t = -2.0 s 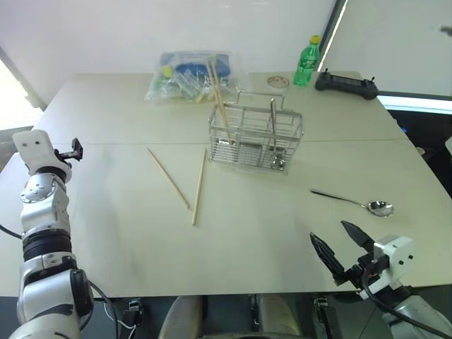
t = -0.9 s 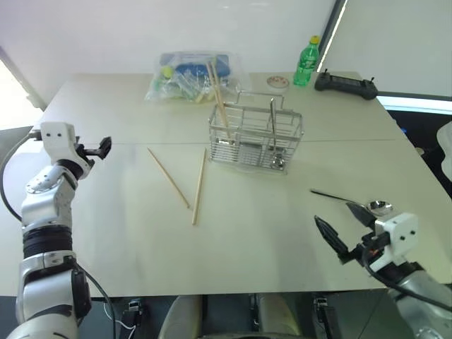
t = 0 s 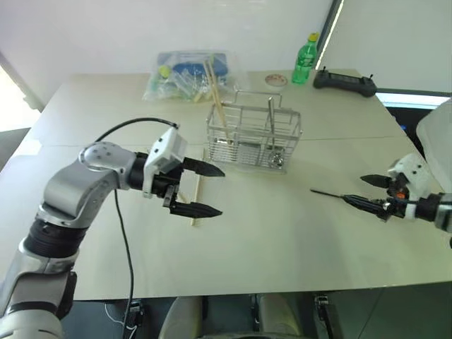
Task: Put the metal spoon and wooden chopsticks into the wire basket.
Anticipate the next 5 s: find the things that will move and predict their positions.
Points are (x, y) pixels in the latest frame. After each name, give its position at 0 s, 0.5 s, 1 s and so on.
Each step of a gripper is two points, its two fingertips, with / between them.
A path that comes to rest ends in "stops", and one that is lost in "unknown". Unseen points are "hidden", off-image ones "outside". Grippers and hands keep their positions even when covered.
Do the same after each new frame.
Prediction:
metal spoon: (356, 202) (356, 202) (356, 202) (335, 156) (314, 102) (290, 73) (275, 91) (274, 88) (266, 134) (264, 134) (269, 134)
left gripper: (225, 175)/(222, 213) (227, 171)/(225, 209) (229, 163)/(228, 201) (226, 149)/(228, 186) (222, 132)/(228, 168) (220, 121)/(228, 155) (218, 115)/(228, 148) (218, 107)/(229, 141) (220, 107)/(230, 141) (192, 101)/(206, 129) (164, 130)/(182, 144)
right gripper: (341, 196)/(359, 177) (332, 213)/(347, 196) (338, 201)/(349, 191) (327, 156)/(332, 152) (310, 105)/(315, 101) (286, 75)/(292, 73) (271, 94)/(277, 92) (268, 90)/(275, 88) (266, 92)/(295, 87) (308, 160)/(328, 127) (297, 182)/(316, 149)

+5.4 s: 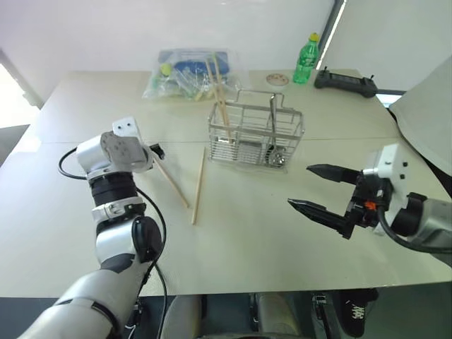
wooden chopstick: (168, 178) (168, 178) (169, 177) (160, 159) (177, 64) (214, 31) (219, 69) (223, 99) stops
left gripper: (141, 153)/(163, 155) (147, 151)/(169, 148) (150, 154)/(161, 151) (143, 138)/(150, 136) outside outside outside (204, 34)/(231, 31) (199, 77)/(222, 77) (194, 119)/(213, 123) (192, 157)/(209, 164)
right gripper: (287, 200)/(306, 167) (285, 200)/(306, 170) (286, 200)/(309, 171) (288, 201)/(310, 172) (291, 202)/(313, 173) (293, 198)/(316, 170) (295, 191)/(320, 165) (297, 186)/(323, 161) (294, 187)/(320, 163) (292, 187)/(318, 165) (290, 189)/(316, 167)

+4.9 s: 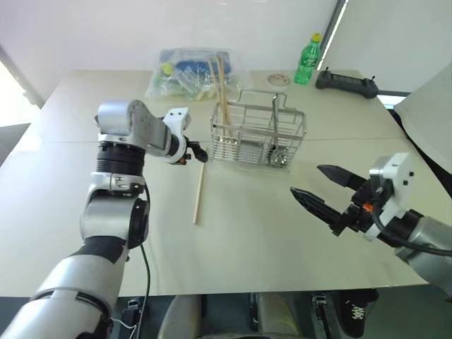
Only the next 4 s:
wooden chopstick: (199, 186) (199, 186) (195, 185) (177, 145) (167, 46) (224, 48) (235, 59) (232, 90) (231, 98)
left gripper: (189, 153)/(206, 160) (196, 164)/(208, 168) (195, 167)/(202, 169) (176, 125)/(182, 127) outside (242, 23)/(246, 26) (237, 30)/(242, 32) (225, 56)/(246, 64) (195, 35)/(214, 66)
right gripper: (290, 188)/(316, 166) (291, 190)/(319, 169) (293, 189)/(321, 168) (294, 186)/(322, 165) (293, 183)/(319, 161) (295, 179)/(323, 157) (304, 174)/(333, 154) (304, 172)/(333, 151) (318, 166)/(349, 144)

